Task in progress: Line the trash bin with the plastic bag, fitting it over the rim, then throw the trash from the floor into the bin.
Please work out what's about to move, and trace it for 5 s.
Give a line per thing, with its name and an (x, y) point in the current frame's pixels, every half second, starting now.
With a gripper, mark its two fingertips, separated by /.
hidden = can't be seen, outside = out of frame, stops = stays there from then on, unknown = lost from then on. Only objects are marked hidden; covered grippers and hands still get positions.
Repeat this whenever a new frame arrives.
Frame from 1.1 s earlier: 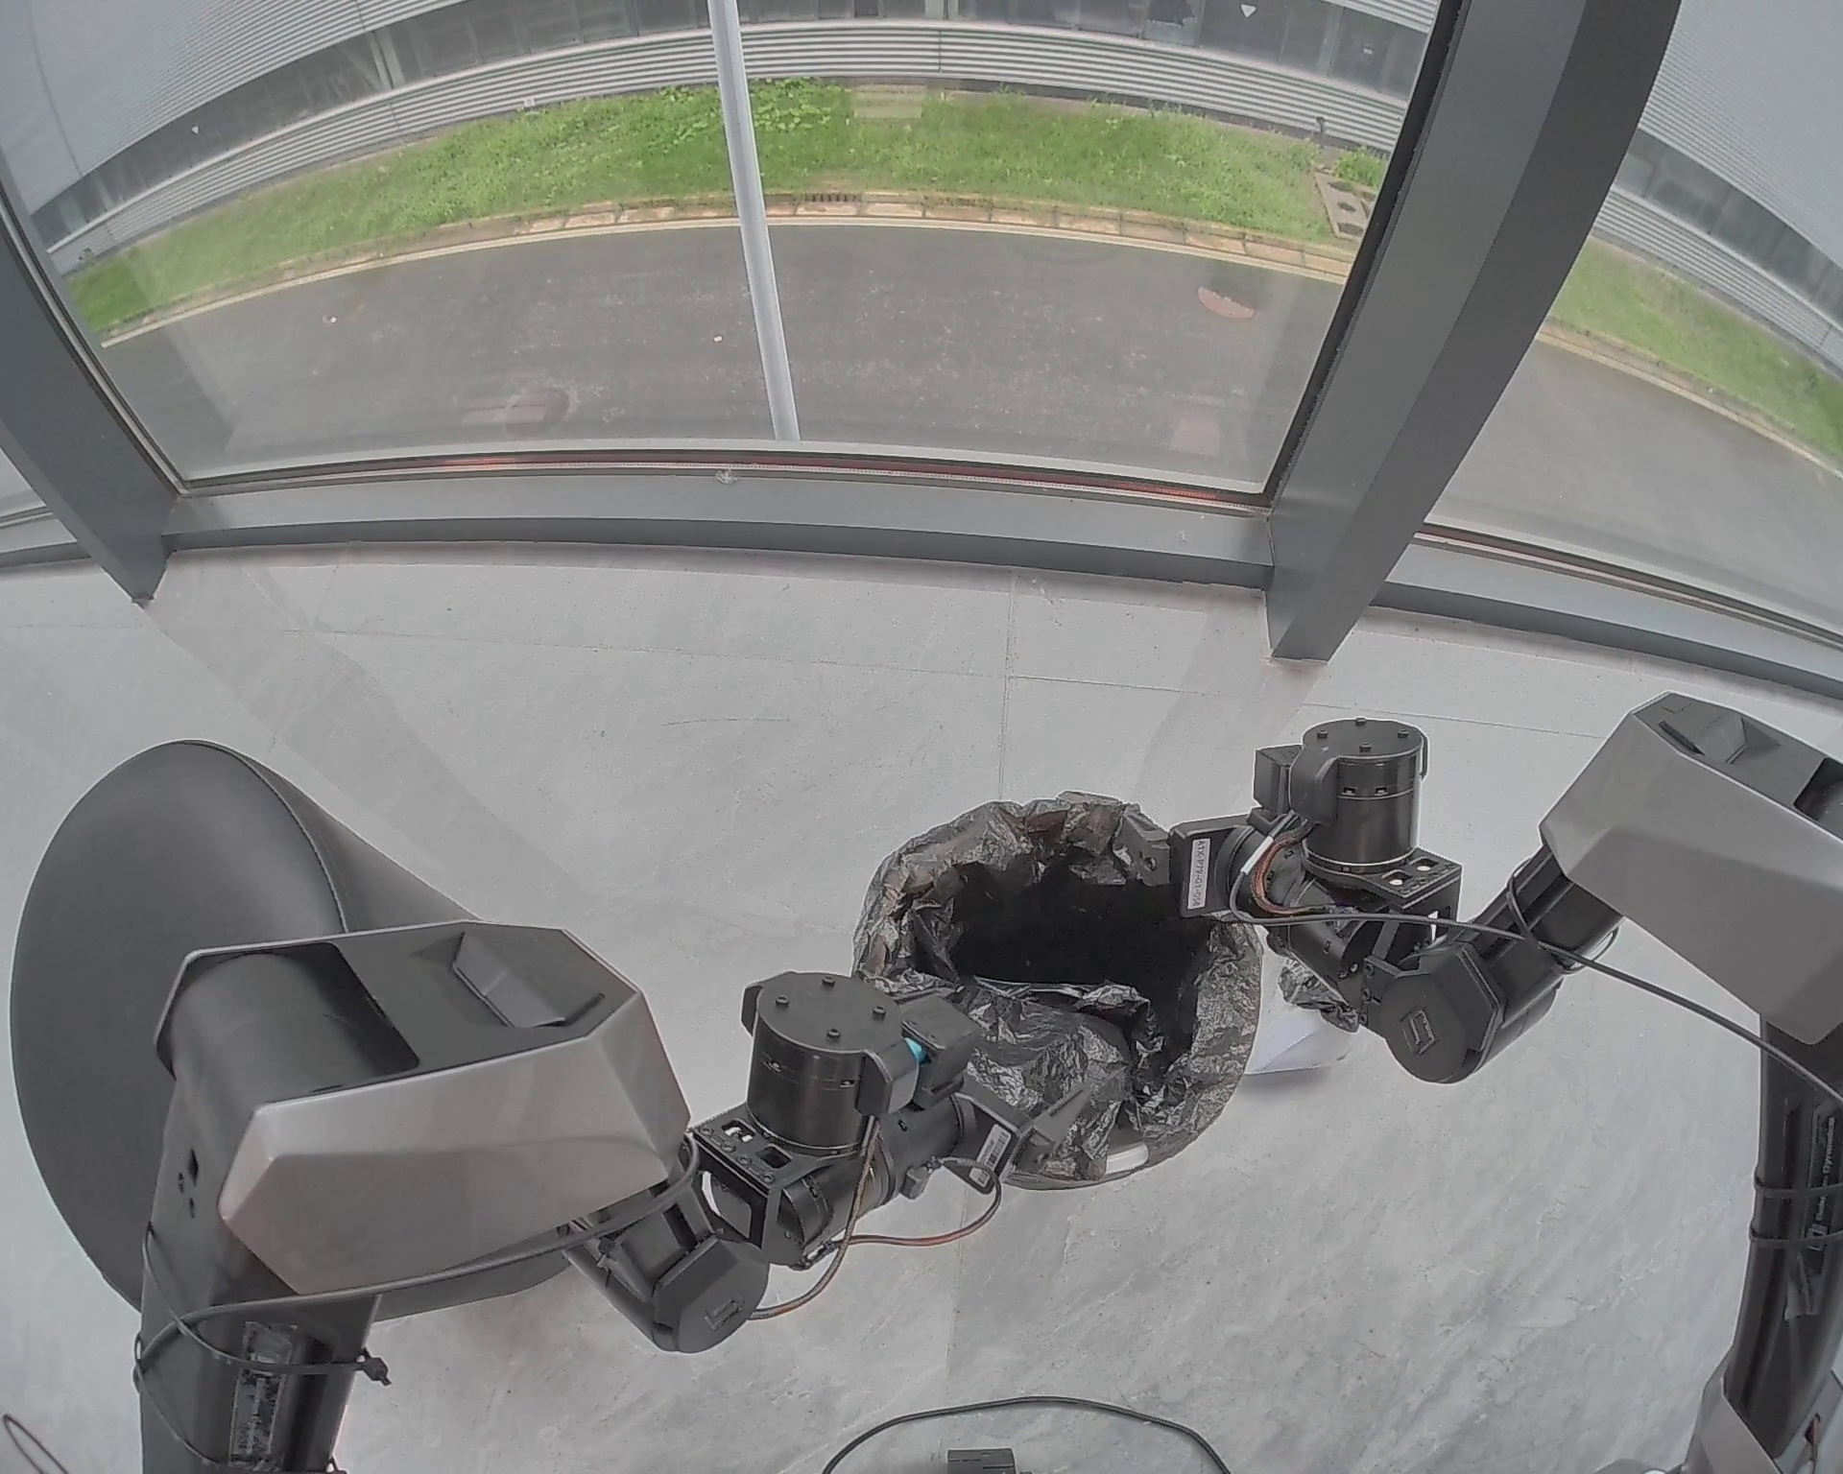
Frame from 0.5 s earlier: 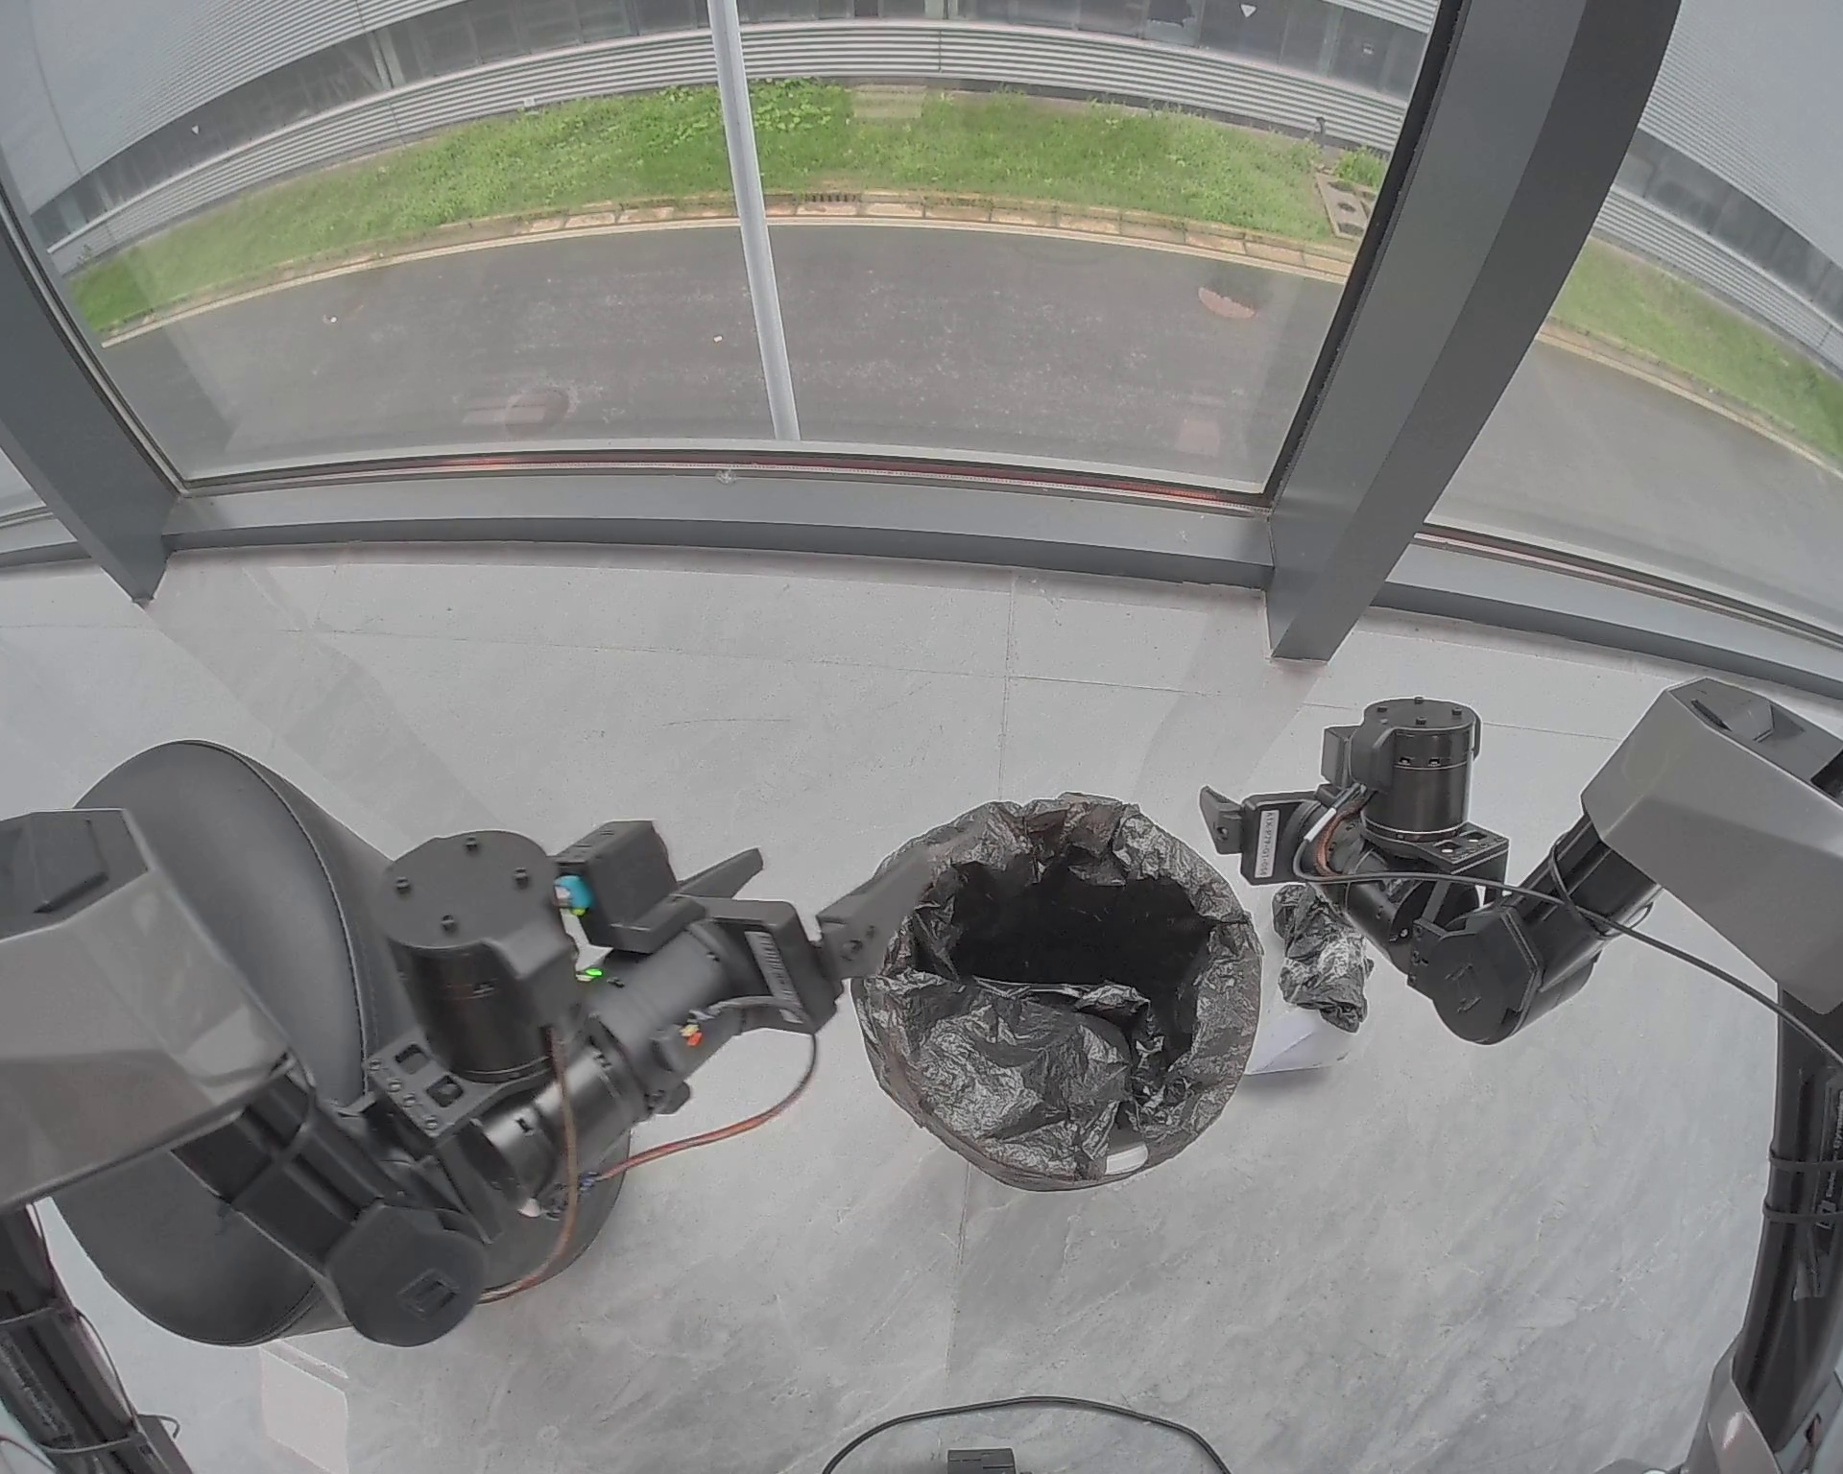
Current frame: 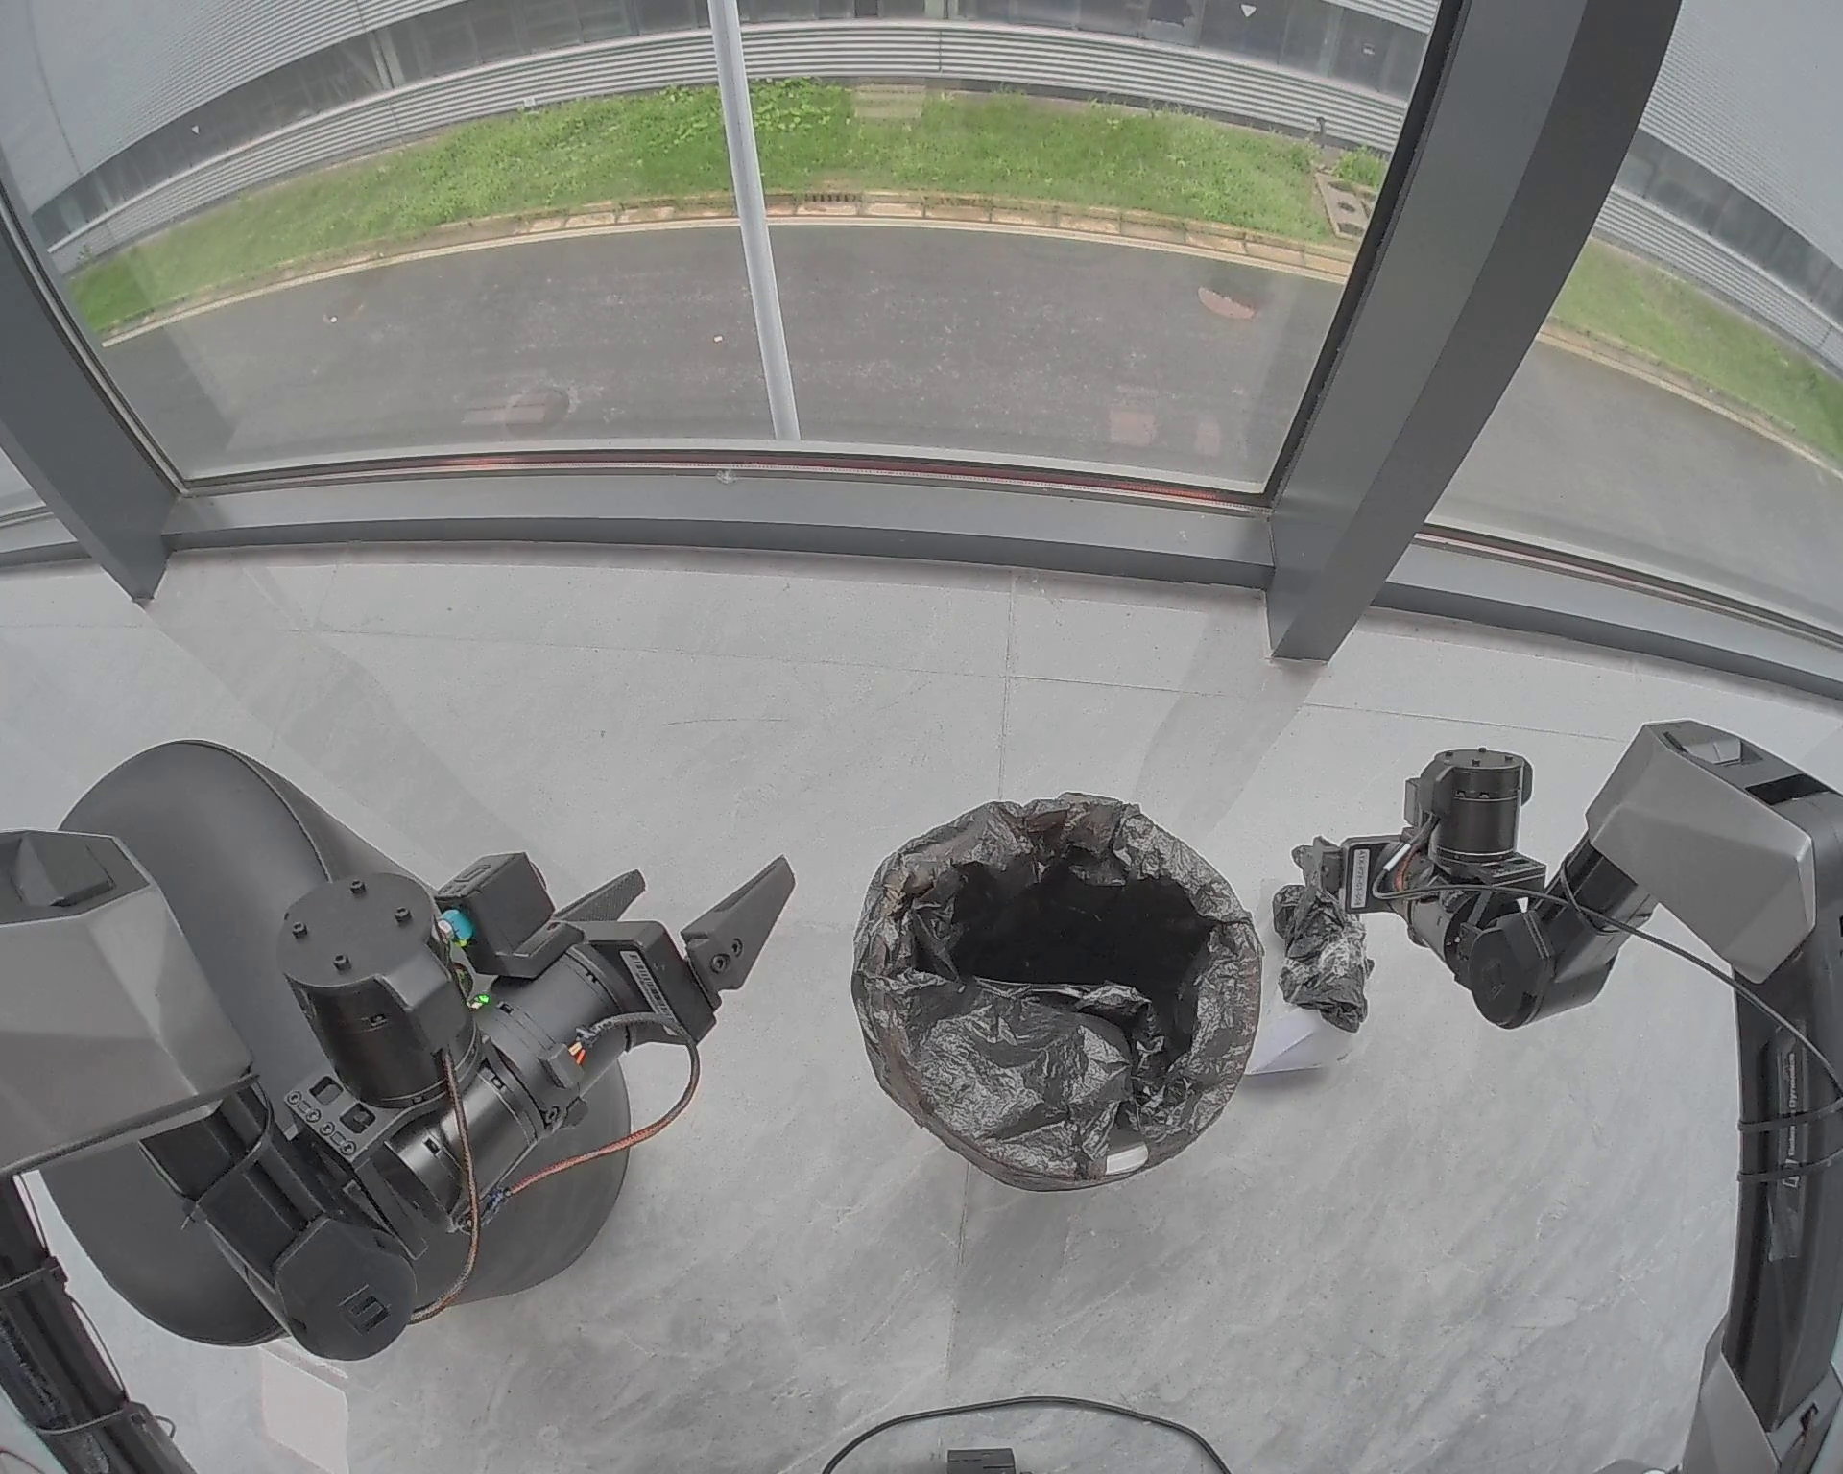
crumpled black plastic and white paper trash: (1307, 982) (1307, 982) (1307, 982) (1308, 983) (1313, 989) (1329, 959) (1353, 827) (1340, 674) (1137, 733) (1046, 874) (1047, 910)
robot's left gripper: (649, 899)/(787, 890) (666, 937)/(802, 932) (676, 957)/(811, 953) (684, 972)/(818, 969) stops
robot's right gripper: (1322, 852)/(1430, 846) (1303, 895)/(1406, 886) (1296, 892)/(1395, 886) (1298, 911)/(1394, 905) (1308, 926)/(1376, 921) (1346, 903)/(1351, 903) (1377, 750)/(1382, 750) (1356, 551)/(1363, 552) (1122, 632)/(1130, 633) (1042, 761)/(1050, 760) (1042, 806)/(1050, 805)

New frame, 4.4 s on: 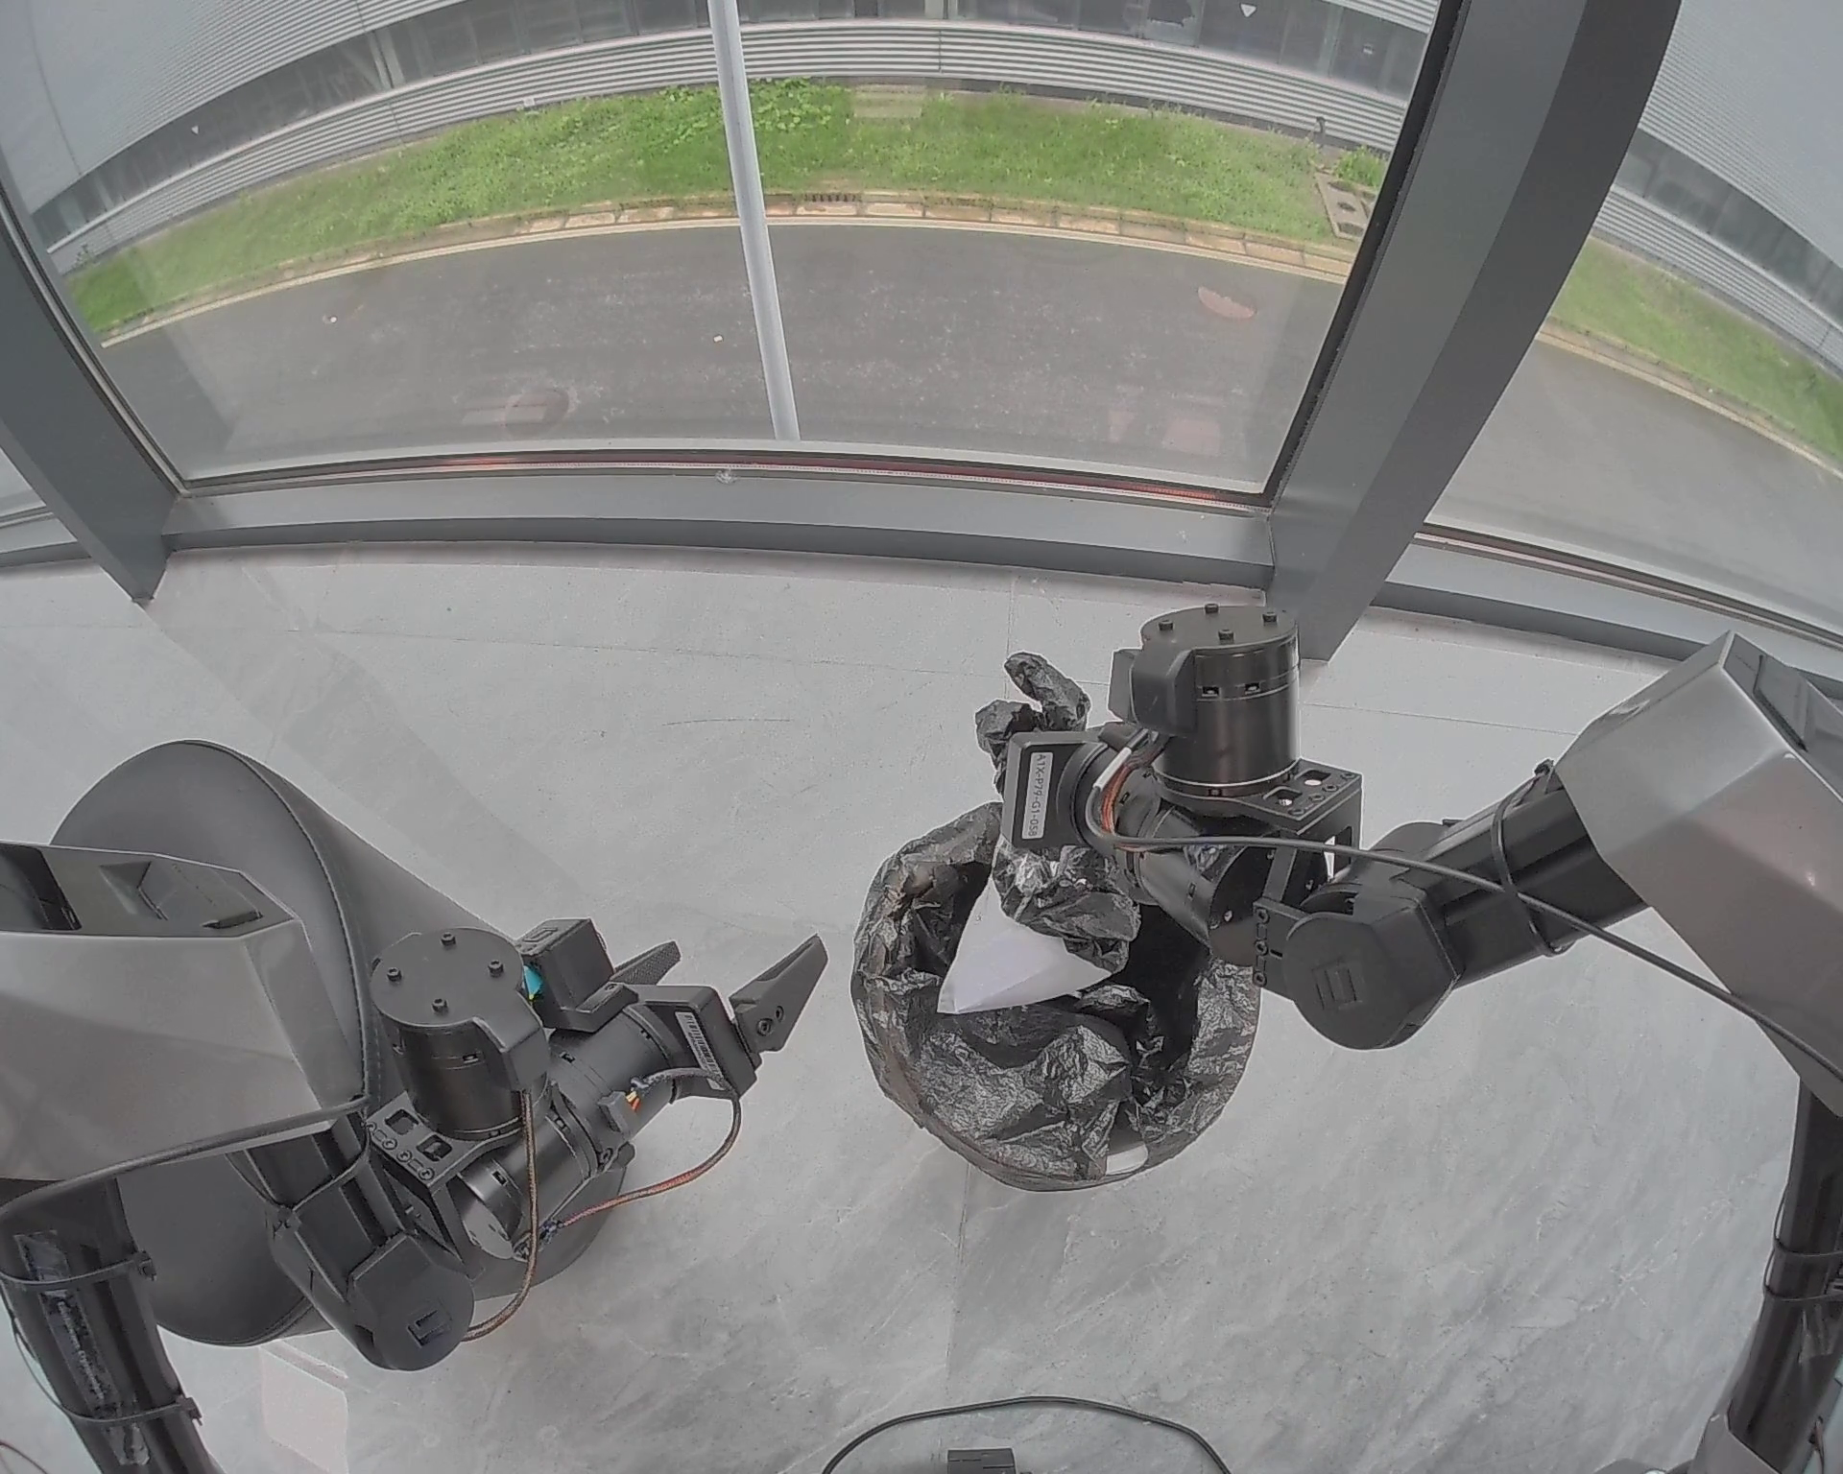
crumpled black plastic and white paper trash: (1045, 867) (1046, 903) (1048, 939) (1053, 962) (1062, 977) (1071, 993) (1081, 1003) stops
robot's left gripper: (683, 968)/(819, 966) (684, 972)/(819, 971) (685, 974)/(820, 972) (685, 975)/(820, 974) (687, 976)/(822, 975) (693, 985)/(828, 985) (695, 990)/(829, 990) (697, 992)/(832, 992) (695, 988)/(831, 988) (703, 984)/(841, 988) (588, 878)/(749, 917)
robot's right gripper: (1042, 748)/(1050, 748) (1040, 797)/(1047, 797) (1024, 824)/(1072, 821) (952, 861)/(1108, 846) (949, 930)/(1098, 912) (976, 953)/(1114, 937) (992, 970)/(1121, 955) (1000, 974)/(1128, 957) (1008, 925)/(1151, 907) (1111, 917)/(1266, 892) (1348, 765)/(1497, 756)

